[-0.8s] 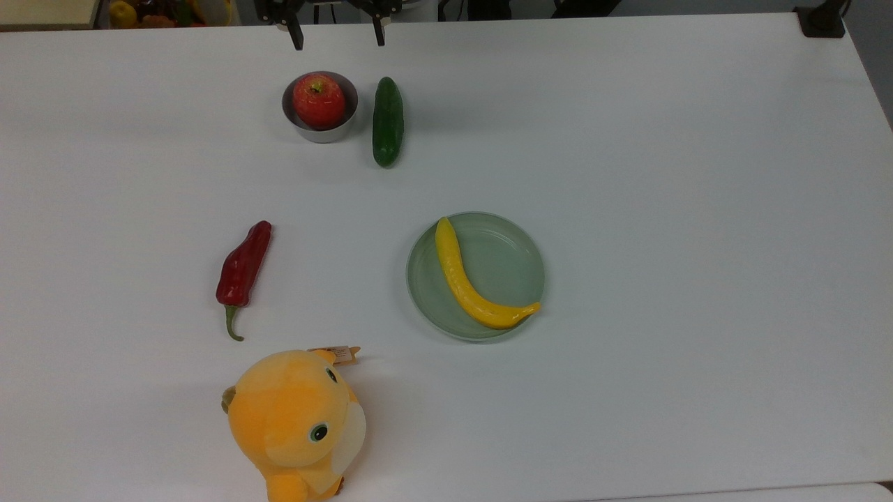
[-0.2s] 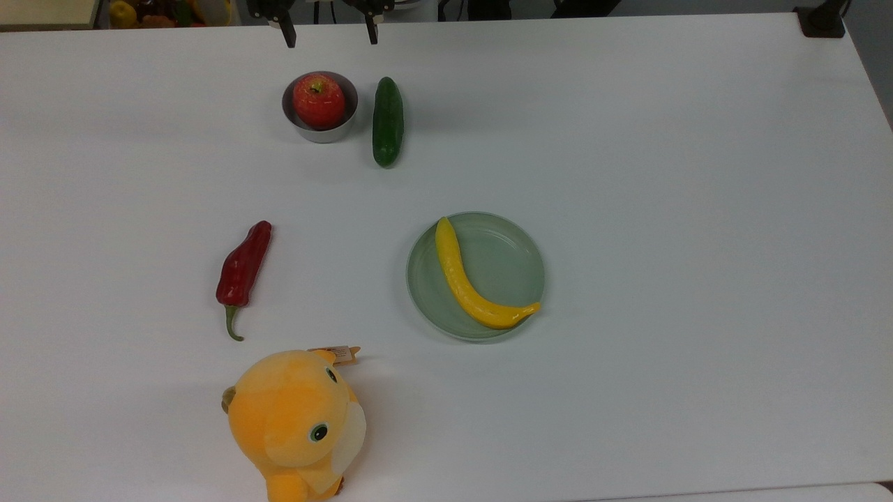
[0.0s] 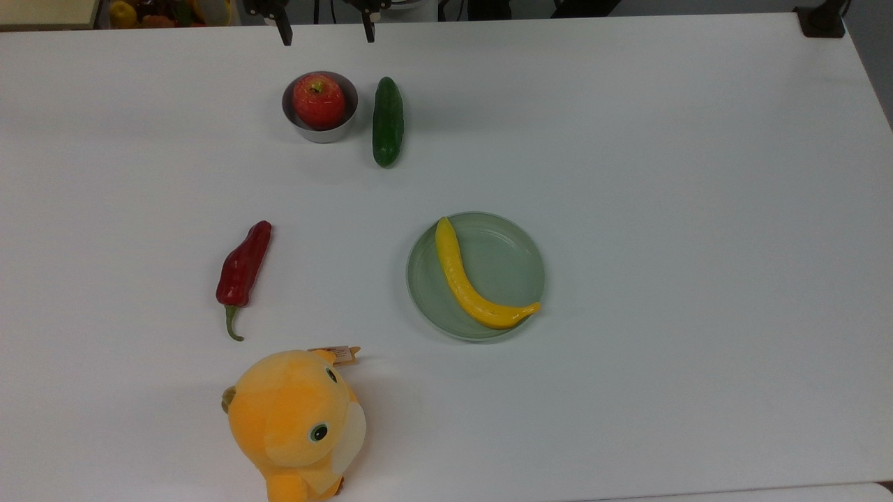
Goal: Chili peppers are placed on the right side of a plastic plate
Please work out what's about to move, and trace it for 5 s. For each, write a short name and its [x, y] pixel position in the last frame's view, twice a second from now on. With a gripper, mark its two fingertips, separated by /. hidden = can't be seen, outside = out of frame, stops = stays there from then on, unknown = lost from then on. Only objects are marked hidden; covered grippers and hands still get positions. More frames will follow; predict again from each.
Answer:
red chili pepper: [243, 271] [243, 271] [243, 271] [243, 271] [243, 271] [244, 272] [241, 273] [267, 252] [326, 236] [361, 245] [372, 259]
gripper: [292, 42]/[367, 38] [238, 75]/[313, 78] [189, 180]/[257, 191] [208, 235]/[270, 247] [215, 250]/[274, 261] [232, 259]/[264, 265] [233, 262]/[255, 266] [247, 241]/[272, 244] [319, 222]/[344, 221] [342, 231]/[365, 229] [359, 250]/[382, 246]

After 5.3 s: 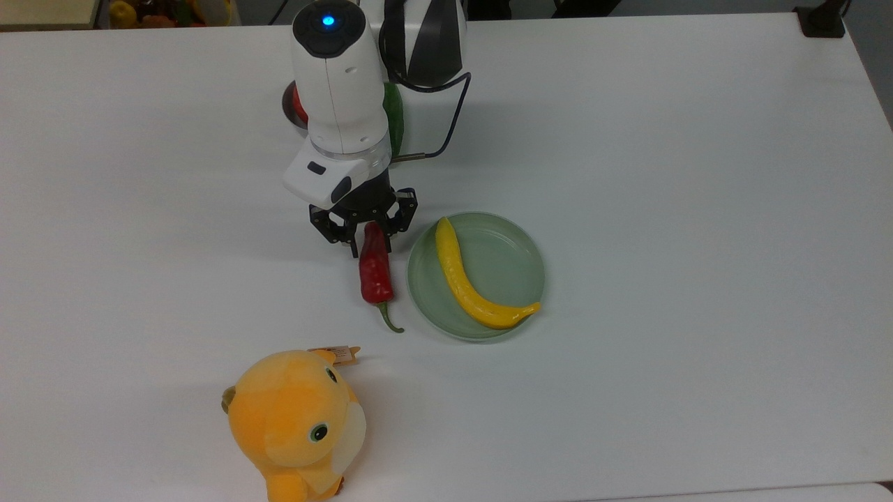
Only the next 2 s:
gripper: [358, 255]/[387, 250] [330, 247]/[395, 239] [299, 147]/[371, 150] [295, 31]/[367, 40] [295, 37]/[370, 35]

